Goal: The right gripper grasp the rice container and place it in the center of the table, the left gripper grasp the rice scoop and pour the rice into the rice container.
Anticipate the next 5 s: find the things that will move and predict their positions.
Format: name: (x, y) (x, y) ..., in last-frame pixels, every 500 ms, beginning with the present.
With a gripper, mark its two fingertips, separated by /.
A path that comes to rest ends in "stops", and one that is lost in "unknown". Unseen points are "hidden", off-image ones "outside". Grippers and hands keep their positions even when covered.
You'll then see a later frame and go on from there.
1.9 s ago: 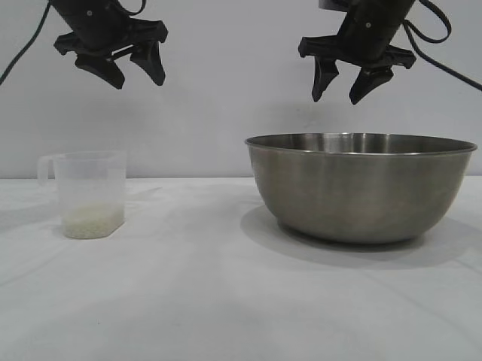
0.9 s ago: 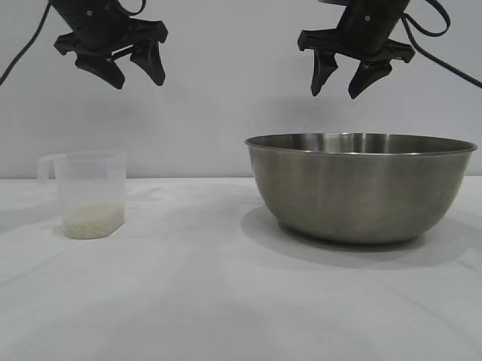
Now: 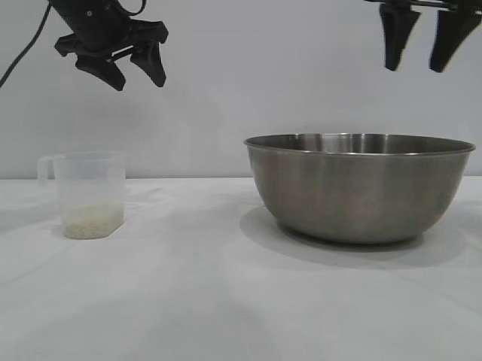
stainless steel bowl: (361, 187) (361, 187) (361, 187) (343, 188) (325, 189) (307, 190) stops
right gripper: (392, 69)/(437, 71) (400, 83)/(448, 87) (423, 155)/(475, 159) (414, 157)/(452, 159) (405, 159)/(429, 160) (397, 161)/(405, 160) (395, 117)/(424, 116) (393, 72)/(445, 71) (466, 26)/(479, 25) outside outside

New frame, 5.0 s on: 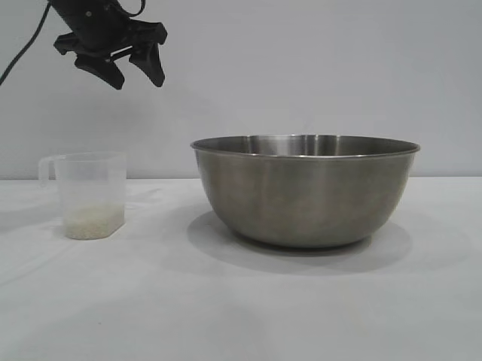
left gripper: (120, 89)/(160, 86) (119, 61)/(158, 57) (119, 33)/(157, 28) (123, 15)/(159, 8) (132, 10)/(166, 2) (135, 6)/(170, 0) (135, 7)/(175, 5) (85, 22)/(129, 21) (54, 64)/(75, 56) (26, 118)/(31, 104) (24, 171)/(30, 156)

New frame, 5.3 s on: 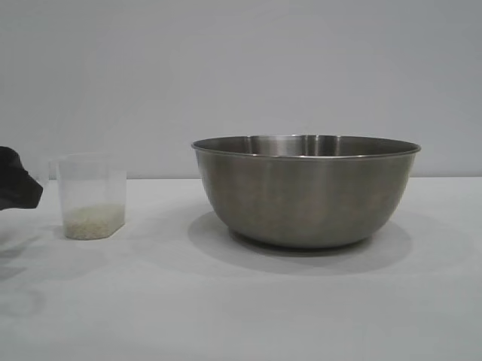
clear plastic measuring cup: (87, 195) (87, 195) (88, 196) (96, 166) (137, 85) (204, 32) (245, 76) (250, 88) (243, 44) (189, 38) (114, 84)
left gripper: (35, 205)/(41, 190) (54, 198)/(58, 183) (64, 191)/(68, 179) (77, 155)/(83, 143) (113, 81)/(130, 55) (181, 44)/(200, 1) (275, 51)/(280, 37) (288, 65)/(296, 56) outside outside (113, 61)/(117, 51)

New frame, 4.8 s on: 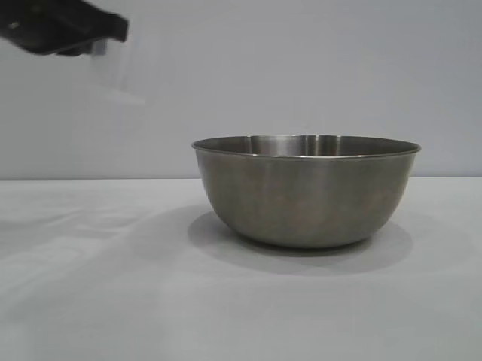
clear plastic measuring cup: (123, 60) (96, 135) (89, 188) (94, 194) (99, 198) stops
left gripper: (123, 35)/(127, 25) (92, 117)/(95, 107) (83, 175)/(87, 165) (53, 163)/(58, 147) (32, 128)/(36, 110) (34, 42)/(37, 29) outside outside outside outside outside

